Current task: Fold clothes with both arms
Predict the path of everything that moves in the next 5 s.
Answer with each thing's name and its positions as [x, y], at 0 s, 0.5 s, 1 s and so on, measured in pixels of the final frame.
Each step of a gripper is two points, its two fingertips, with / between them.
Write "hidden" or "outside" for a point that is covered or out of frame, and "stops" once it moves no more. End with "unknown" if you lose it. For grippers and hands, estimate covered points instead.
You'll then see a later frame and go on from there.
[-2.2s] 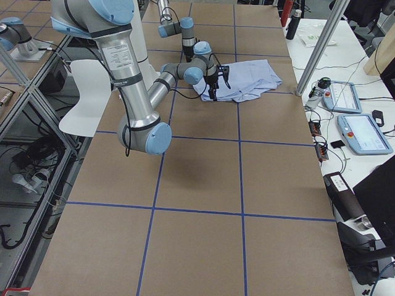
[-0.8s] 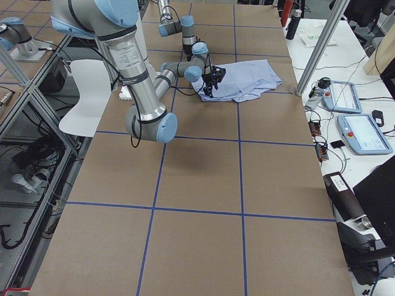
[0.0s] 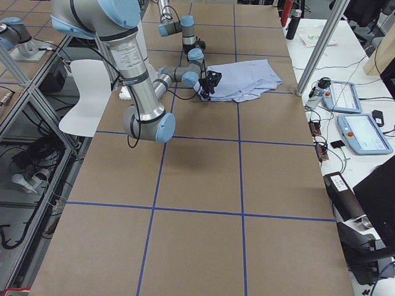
light blue shirt: [238, 80] [238, 80] [238, 80] [238, 80] [238, 80] [238, 80] [235, 80] [227, 83] [224, 87] [226, 88] [228, 89]
robot's left gripper: [192, 73]/[192, 73] [192, 73]/[192, 73] [192, 73]/[192, 73] [192, 73]/[192, 73] [192, 72]/[192, 73] [192, 72]/[192, 72] [192, 71]/[192, 71] [186, 64]/[186, 64] [189, 55]/[189, 55] [206, 55]/[206, 55] [222, 57]/[222, 57]
robot's right gripper: [213, 94]/[210, 101] [213, 96]/[210, 101] [213, 97]/[210, 102] [213, 97]/[210, 102] [214, 97]/[211, 100] [212, 96]/[212, 96] [212, 93]/[211, 94] [196, 83]/[196, 83] [189, 78]/[189, 79] [202, 86]/[202, 86] [220, 85]/[220, 85]

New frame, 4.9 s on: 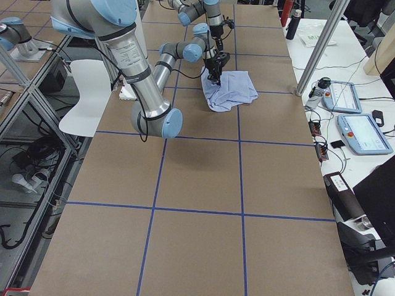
robot's left gripper: [220, 57]/[220, 57] [229, 61]/[229, 61] [232, 65]/[232, 65] [237, 65]/[237, 66] [241, 54]/[242, 58] [237, 42]/[235, 47] [240, 17]/[235, 23] outside outside outside outside
robot's right gripper: [218, 85]/[218, 85] [232, 86]/[232, 86] [243, 89]/[243, 89] [248, 90]/[247, 93] [252, 78]/[249, 87] [247, 76]/[246, 86] [244, 96]/[246, 107] [234, 135]/[241, 151] [211, 171]/[216, 191] [199, 178]/[201, 198] [198, 178]/[200, 199]

